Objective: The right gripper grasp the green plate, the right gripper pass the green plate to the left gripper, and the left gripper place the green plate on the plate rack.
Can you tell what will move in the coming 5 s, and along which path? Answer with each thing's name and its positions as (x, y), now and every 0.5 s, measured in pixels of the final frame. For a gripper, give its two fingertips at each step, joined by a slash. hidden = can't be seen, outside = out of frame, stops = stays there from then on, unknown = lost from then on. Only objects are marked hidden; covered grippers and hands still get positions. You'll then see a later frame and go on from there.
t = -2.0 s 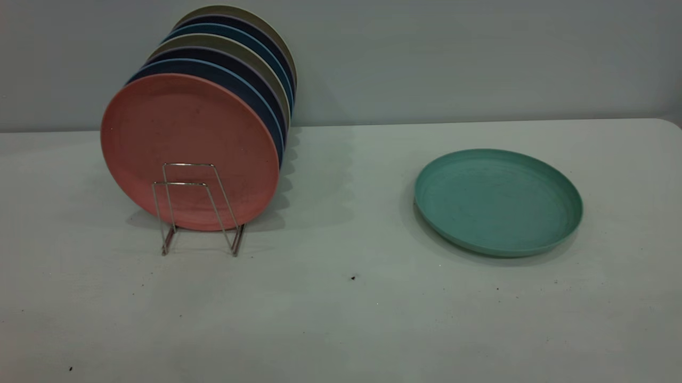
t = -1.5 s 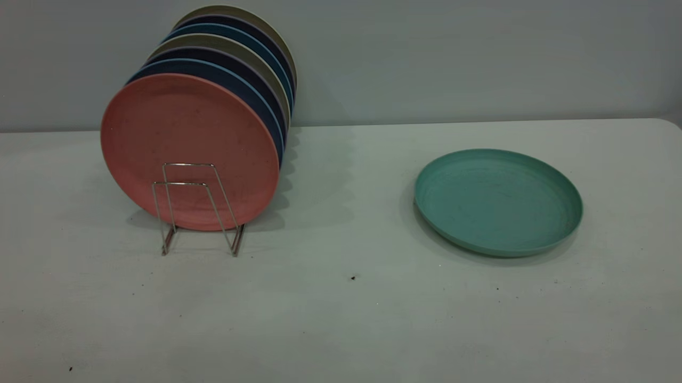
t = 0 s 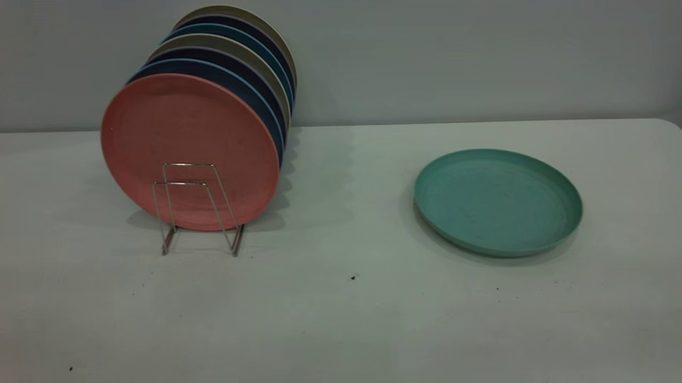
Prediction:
green plate: (499, 202) (499, 202) (499, 202) (499, 202) (499, 202) (479, 201) (461, 188) (445, 171) (431, 169) (416, 167) (384, 147)
robot's left gripper: outside outside (107, 95)/(147, 94) (261, 133)/(300, 134) (294, 148)/(334, 150) (297, 150)/(338, 150) (301, 156)/(342, 154) (319, 169)/(361, 156) (332, 168)/(363, 156) (346, 161)/(352, 159) (329, 136)/(334, 135)
robot's right gripper: outside outside (571, 157)/(616, 164) (584, 173)/(617, 187) (567, 202)/(594, 216) (540, 207)/(557, 219) (528, 208)/(528, 208) (508, 156)/(508, 156) (480, 151)/(481, 151) (477, 146)/(480, 149) outside/(551, 23)

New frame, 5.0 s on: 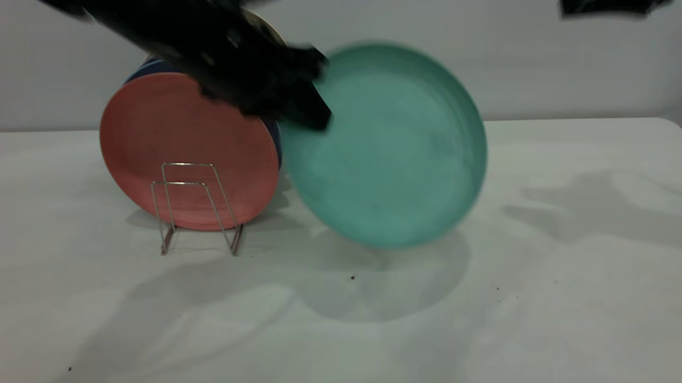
green plate: (382, 146) (209, 51) (130, 57) (125, 61) (126, 79) (135, 101) (146, 134) (157, 156) (172, 167) (177, 171) (177, 171)
robot's left gripper: (323, 125)/(328, 124) outside outside outside (105, 2)/(104, 9) (116, 34)/(115, 40) (128, 72)/(127, 77) (138, 85)/(137, 92) (137, 73)/(138, 102) outside/(117, 23) outside
robot's right gripper: outside/(560, 11) outside outside outside outside outside outside outside outside outside outside

